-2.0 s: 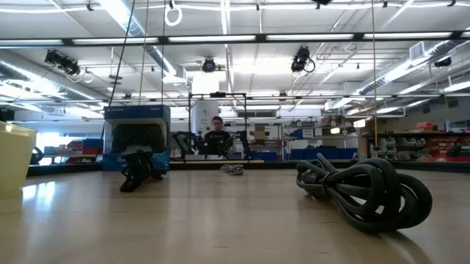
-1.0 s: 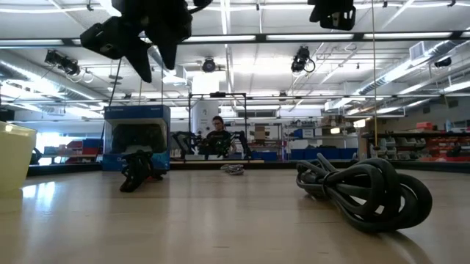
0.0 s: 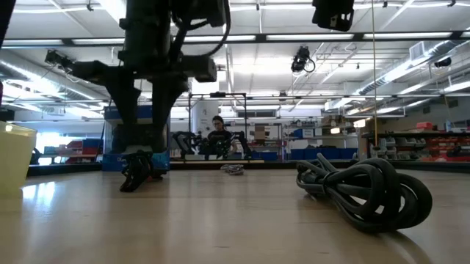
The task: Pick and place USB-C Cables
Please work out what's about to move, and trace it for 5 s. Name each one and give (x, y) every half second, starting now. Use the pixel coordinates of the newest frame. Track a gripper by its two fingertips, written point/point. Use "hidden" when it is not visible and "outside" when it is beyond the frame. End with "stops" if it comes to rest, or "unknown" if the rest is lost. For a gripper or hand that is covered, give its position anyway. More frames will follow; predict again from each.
black and red cable bundle: (141, 171) (145, 172) (166, 124) (191, 63) (217, 3) (112, 1) hidden hidden hidden hidden hidden
robot's left gripper: (133, 136)/(157, 136) (135, 170)/(161, 171) (164, 173)/(172, 172) (220, 109)/(222, 108) outside outside outside outside outside outside outside
robot's right gripper: (317, 6)/(317, 21) (331, 10)/(329, 25) (337, 9)/(334, 25) (350, 13)/(346, 28) (337, 24)/(336, 36) (329, 19)/(329, 33) stops

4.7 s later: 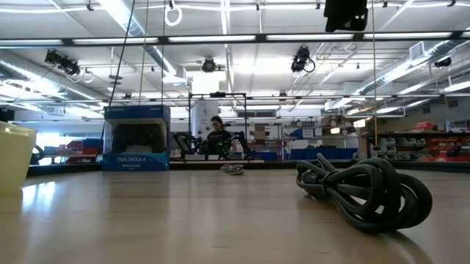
robot's left gripper: outside outside outside (180, 24)/(193, 7) (198, 41)/(211, 29) (214, 38)/(226, 25) (239, 25)/(252, 7) (309, 28)/(323, 3) (314, 71)/(335, 44) (260, 124)/(287, 102) (298, 154)/(324, 130)
robot's right gripper: (329, 17)/(330, 31) (326, 16)/(328, 30) outside/(290, 13) outside (347, 38)/(356, 53) (360, 92)/(376, 106) (382, 104)/(396, 116) (377, 64)/(388, 75) (373, 65)/(384, 76) (376, 73)/(387, 85) (381, 69)/(392, 81)

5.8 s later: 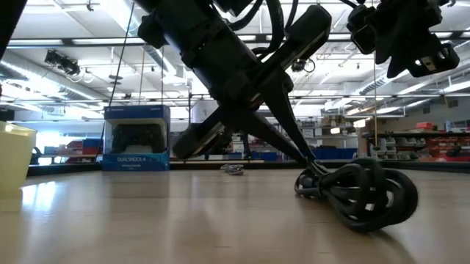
thick black cable bundle: (358, 193) (366, 159) (342, 168) (324, 180) (324, 180) (323, 181) (324, 130) (219, 40) (57, 16) (14, 46) (0, 85)
robot's left gripper: (307, 161)/(310, 158) (321, 97)/(321, 97) outside (259, 29)/(269, 8) (279, 117)/(273, 108) (278, 170)/(260, 187) (270, 163)/(266, 166) (195, 63)/(188, 55) outside outside outside
robot's right gripper: (381, 65)/(392, 78) (380, 64)/(390, 77) (380, 64)/(389, 77) (376, 63)/(385, 77) (378, 59)/(387, 73) (377, 53)/(388, 67) (377, 52)/(388, 67) (373, 53)/(383, 68) (341, 42)/(349, 57) (338, 44)/(345, 60) (350, 34)/(355, 52)

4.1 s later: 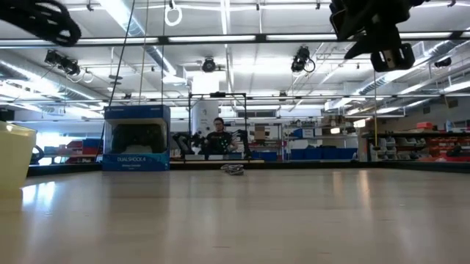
thick black cable bundle: (26, 15) (11, 54) (0, 85) hidden hidden hidden hidden hidden hidden hidden hidden
robot's left gripper: outside outside outside outside outside (58, 40)/(92, 20) (183, 72)/(201, 62) (217, 111)/(235, 101) (233, 148)/(253, 138) (221, 167)/(242, 160) (224, 173)/(245, 166)
robot's right gripper: (340, 42)/(347, 58) (340, 43)/(346, 59) (353, 31)/(358, 50) (354, 30)/(359, 49) (348, 28)/(353, 46) (288, 29)/(293, 46) outside outside outside/(291, 8) outside/(292, 10) outside/(297, 12)

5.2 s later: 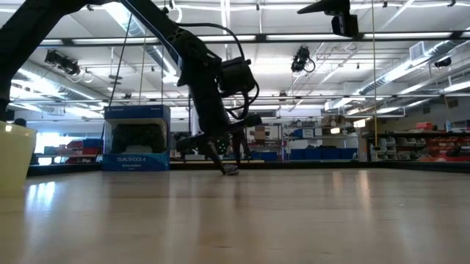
light grey cable bundle: (230, 169) (236, 151) (137, 94) (38, 37) hidden hidden hidden hidden hidden hidden hidden
robot's left gripper: (226, 173)/(241, 168) (241, 150)/(243, 149) (184, 43)/(186, 42) outside outside outside outside outside outside outside outside
robot's right gripper: outside/(298, 12) outside/(298, 12) outside/(299, 7) outside outside outside/(305, 1) outside outside outside outside outside

